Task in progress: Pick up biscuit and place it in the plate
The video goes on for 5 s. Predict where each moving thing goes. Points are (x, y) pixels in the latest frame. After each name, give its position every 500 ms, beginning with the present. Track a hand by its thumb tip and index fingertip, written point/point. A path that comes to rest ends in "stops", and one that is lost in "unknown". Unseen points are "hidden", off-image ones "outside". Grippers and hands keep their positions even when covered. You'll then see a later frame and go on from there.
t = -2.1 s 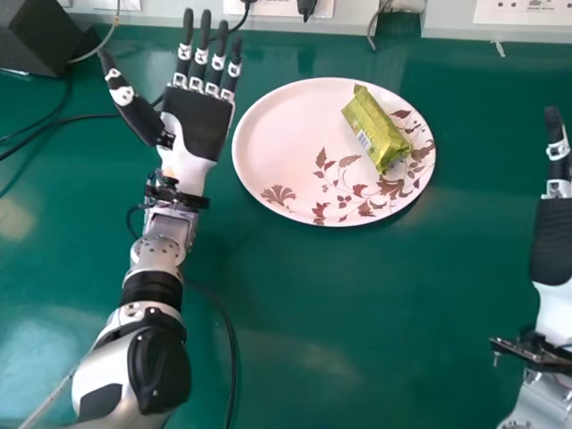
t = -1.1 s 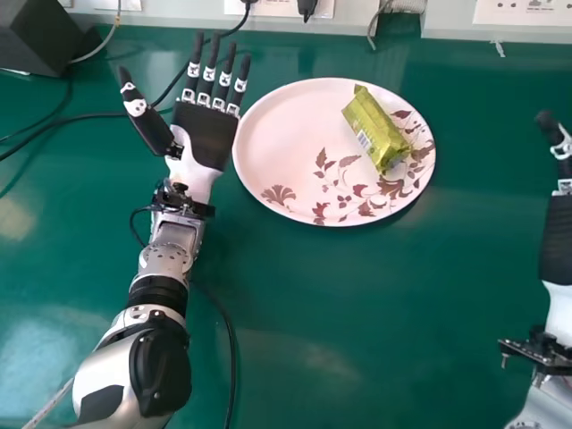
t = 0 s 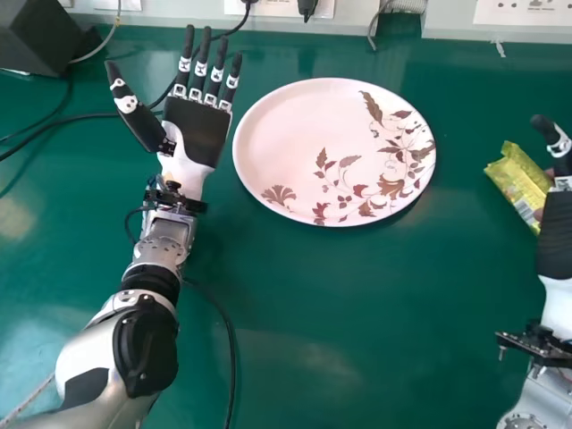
left robot hand: (109, 63)/(190, 26) (113, 63)/(194, 27) (122, 84)/(189, 59) (140, 87)/(205, 68) (155, 90)/(219, 75) (157, 87)/(217, 76) (159, 84)/(216, 76) (156, 81)/(213, 74) (153, 80)/(213, 72) (149, 80)/(213, 72) (146, 80)/(212, 72)
right robot hand: (535, 119)/(549, 128) (533, 124)/(547, 131) (552, 139)/(529, 133) (550, 149)/(526, 142) (549, 150)/(522, 146) (551, 107)/(516, 133) (553, 75)/(522, 125) (548, 85)/(565, 126) (512, 97)/(570, 90) (492, 106)/(566, 69) (487, 117)/(561, 76)

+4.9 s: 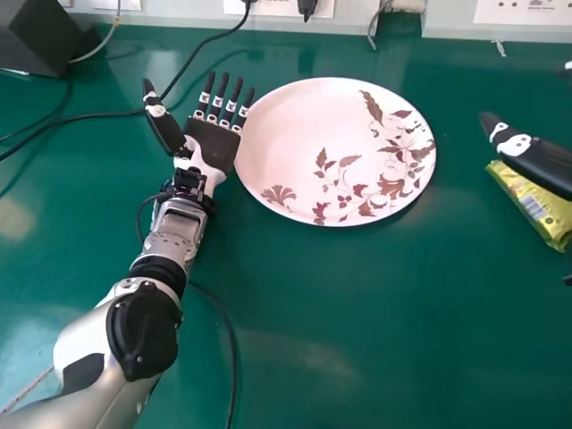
left robot hand: (147, 80)/(212, 72) (144, 80)/(211, 72) (143, 80)/(211, 70) (142, 80)/(211, 70) (141, 79)/(210, 69) (139, 77)/(208, 65) (136, 75)/(207, 61) (134, 74)/(206, 57) (132, 74)/(205, 56) (128, 77)/(201, 55) (127, 77)/(201, 55)
right robot hand: (484, 114)/(559, 72) (497, 130)/(567, 93) (504, 140)/(570, 109) (507, 147)/(570, 118) (499, 159)/(567, 128) (496, 171)/(562, 138) (500, 182)/(567, 148) (500, 192)/(565, 158) (495, 202)/(558, 169) (493, 213)/(554, 180) (499, 207)/(553, 180)

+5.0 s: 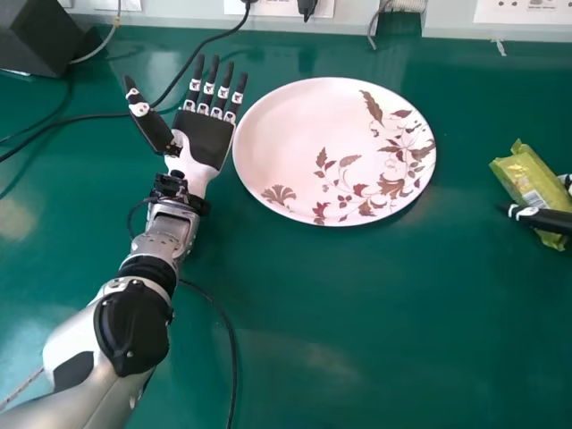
yellow-green biscuit packet: (538, 195) (539, 196) (540, 196) (541, 197) (541, 197) (541, 197) (543, 199) (547, 199) stops
left robot hand: (127, 77)/(201, 55) (127, 78)/(201, 55) (124, 78)/(197, 55) (120, 79)/(194, 55) (117, 80)/(192, 54) (115, 82)/(190, 54) (110, 87)/(183, 56) (105, 93)/(176, 59) (101, 98)/(171, 62) stops
right robot hand: (499, 207)/(553, 180) (505, 204)/(554, 179) (509, 205)/(556, 180) (510, 205)/(557, 181) (508, 207)/(556, 181) (505, 211)/(555, 181) (508, 211)/(558, 182) (516, 207)/(562, 182) (524, 202)/(567, 181) (530, 198)/(570, 181) (529, 198)/(570, 181)

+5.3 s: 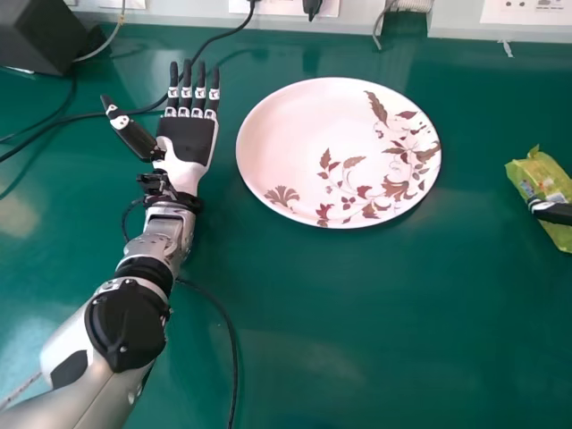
yellow-green biscuit packet: (551, 200) (550, 198) (548, 195) (547, 182) (547, 161) (534, 134) (514, 116) (488, 106) (462, 99) (436, 98) (416, 97)
left robot hand: (104, 97)/(173, 63) (104, 96)/(174, 63) (104, 95)/(175, 64) (106, 95)/(176, 64) (107, 94)/(177, 63) (109, 91)/(180, 61) (110, 89)/(181, 59) (111, 88)/(183, 58) (111, 86)/(184, 55) stops
right robot hand: (528, 198)/(570, 181) (527, 195)/(569, 178) (525, 190)/(568, 174) (524, 179)/(567, 160) (526, 160)/(567, 138) (515, 136)/(556, 110) (492, 120)/(533, 91) (466, 112)/(504, 80) (442, 107)/(476, 73) (419, 107)/(450, 71) (399, 106)/(427, 70)

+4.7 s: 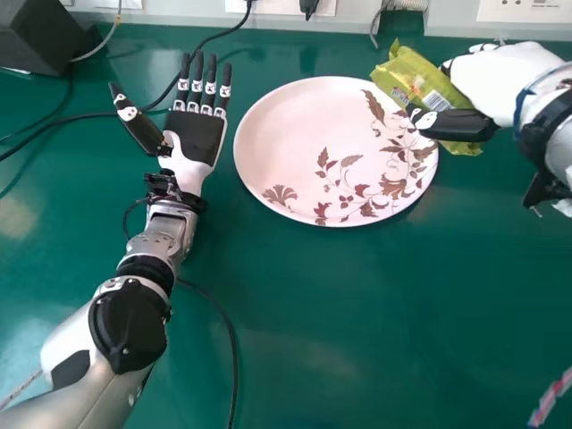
yellow-green biscuit packet: (426, 98) (408, 96) (386, 88) (373, 100) (359, 115) (347, 124) (336, 128) (331, 127) stops
left robot hand: (112, 84)/(186, 54) (112, 83)/(186, 54) (112, 83)/(186, 53) (111, 82)/(185, 51) (111, 80)/(186, 50) (111, 78)/(186, 48) (114, 77)/(187, 47) (119, 76)/(190, 47) (122, 76)/(194, 44) (125, 75)/(198, 41) (126, 72)/(199, 37)
right robot hand: (409, 107)/(440, 72) (391, 105)/(419, 70) (370, 99)/(395, 62) (359, 112)/(380, 75) (347, 126)/(365, 90) (335, 134)/(352, 101) (324, 139)/(341, 107) (320, 138)/(336, 107) (318, 137)/(334, 106) (316, 136)/(333, 106) (312, 141)/(327, 105)

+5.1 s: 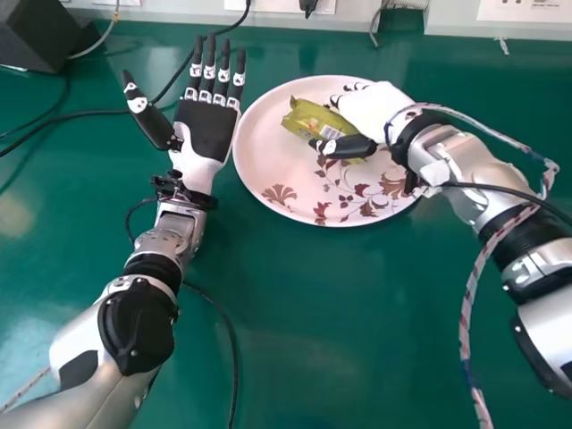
right robot hand: (311, 142)/(325, 105) (302, 147)/(319, 95) (304, 138)/(325, 81) (307, 125)/(333, 67) (315, 116)/(344, 58) (326, 112)/(358, 53) (337, 101)/(372, 36) (358, 84)/(393, 15) (390, 70)/(418, 5) (432, 49)/(440, 0) (496, 41)/(465, 4)

